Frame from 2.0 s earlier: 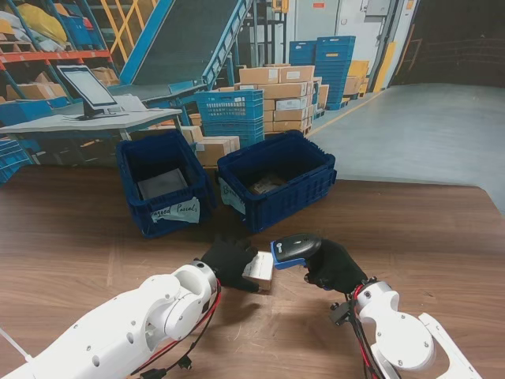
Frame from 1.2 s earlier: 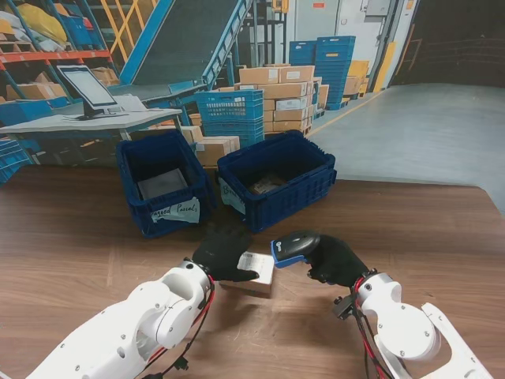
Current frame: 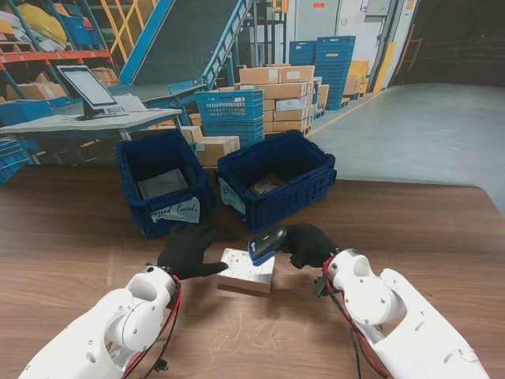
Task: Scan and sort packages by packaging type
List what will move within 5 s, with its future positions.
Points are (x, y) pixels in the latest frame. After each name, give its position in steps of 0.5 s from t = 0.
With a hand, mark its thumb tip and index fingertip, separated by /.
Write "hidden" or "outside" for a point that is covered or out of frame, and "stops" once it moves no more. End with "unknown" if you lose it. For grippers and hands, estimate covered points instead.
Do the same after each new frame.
black and blue barcode scanner: (279, 251) (265, 252) (260, 253) (257, 254) (255, 254) (261, 251) (275, 247) (294, 248) (304, 249) (309, 250) (309, 251)
left hand: (228, 266)/(216, 228) (218, 265)/(207, 230) (215, 267)/(204, 233) (214, 268)/(203, 234) (214, 268)/(204, 235) (216, 270)/(207, 237) (224, 274)/(219, 237) (238, 280)/(241, 236) (246, 283)/(257, 238) (247, 288)/(261, 244) (248, 287)/(259, 242)
right hand: (291, 260)/(279, 248) (278, 260)/(264, 248) (273, 261)/(258, 249) (270, 262)/(256, 250) (268, 262)/(254, 250) (274, 259)/(260, 247) (288, 258)/(275, 244) (306, 261)/(293, 247) (315, 263)/(304, 248) (319, 263)/(309, 249) (320, 265)/(309, 250)

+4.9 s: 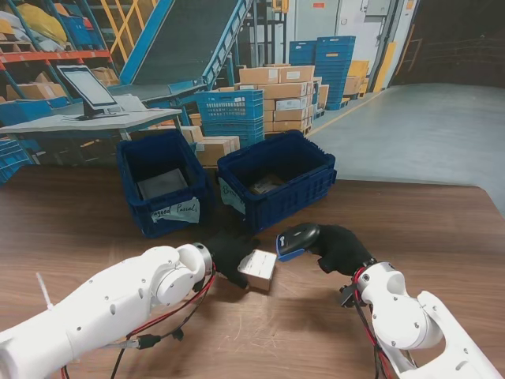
small cardboard box with white label: (249, 268) (249, 266) (250, 265) (247, 268) (237, 253) (233, 242) (233, 229) (238, 215) (252, 198) (265, 182) (272, 169)
left hand: (248, 287)/(259, 242) (252, 286)/(260, 242) (254, 286)/(261, 243) (249, 289)/(256, 244) (241, 276)/(246, 230) (236, 264)/(240, 218) (238, 254)/(239, 204) (244, 241)/(243, 190) (259, 224)/(255, 172) (272, 205)/(266, 157) (280, 190)/(272, 144)

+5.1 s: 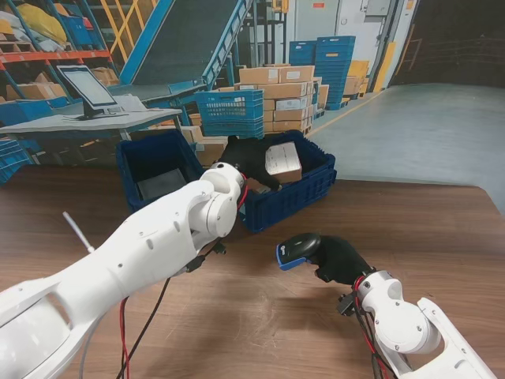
small cardboard box with white label: (273, 167) (277, 154) (279, 152) (275, 156) (269, 185) stops
black and blue barcode scanner: (309, 261) (314, 265) (316, 265) (317, 266) (317, 268) (316, 266) (312, 257) (309, 252) (306, 252) (305, 251) (317, 248)
left hand: (281, 188)/(273, 142) (283, 174)/(271, 130) (286, 171)/(273, 129) (283, 168)/(269, 128) (281, 169)/(268, 129) (280, 167)/(265, 128) (263, 181)/(250, 143) (247, 199)/(233, 161) (233, 223)/(217, 185) (225, 243)/(213, 208) (224, 247)/(212, 214)
right hand: (316, 273)/(309, 260) (319, 278)/(314, 264) (320, 278)/(316, 264) (321, 281)/(317, 266) (322, 282)/(317, 267) (321, 279)/(316, 265) (319, 270)/(312, 256) (316, 265)/(308, 251) (314, 264)/(306, 251) (314, 264)/(305, 250) (324, 260)/(316, 246)

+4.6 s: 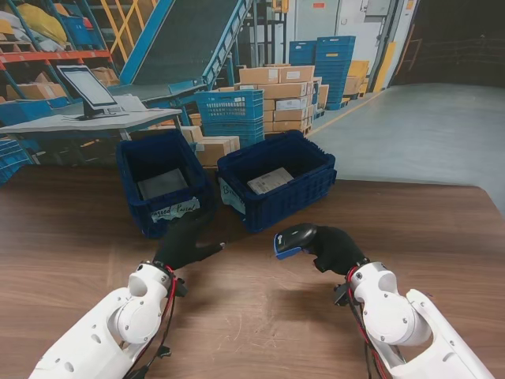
black and blue barcode scanner: (307, 250) (320, 247) (333, 243) (344, 242) (348, 250) (347, 255) (346, 255) (345, 256) (344, 257) (344, 257) hidden
left hand: (224, 245)/(212, 210) (224, 248)/(211, 215) (224, 251)/(211, 220) (224, 253)/(210, 224) (224, 253)/(210, 225) (222, 253)/(209, 224) (220, 251)/(207, 222) (220, 249)/(206, 219) (221, 248)/(208, 218) (222, 249)/(210, 219) (224, 250)/(212, 223)
right hand: (315, 263)/(307, 249) (327, 259)/(319, 246) (340, 256)/(332, 242) (351, 254)/(342, 240) (356, 260)/(345, 246) (354, 262)/(343, 247) (345, 255)/(343, 240) (342, 249)/(350, 235) (348, 240)/(359, 224) (341, 231)/(352, 212) (317, 235)/(323, 212)

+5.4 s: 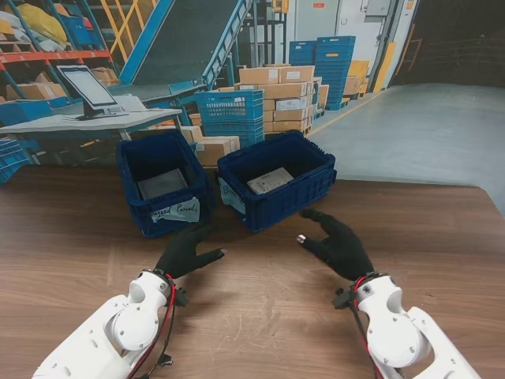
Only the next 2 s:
right hand: (298, 238)/(301, 212) (277, 255)/(277, 227) (265, 261)/(264, 235) stops

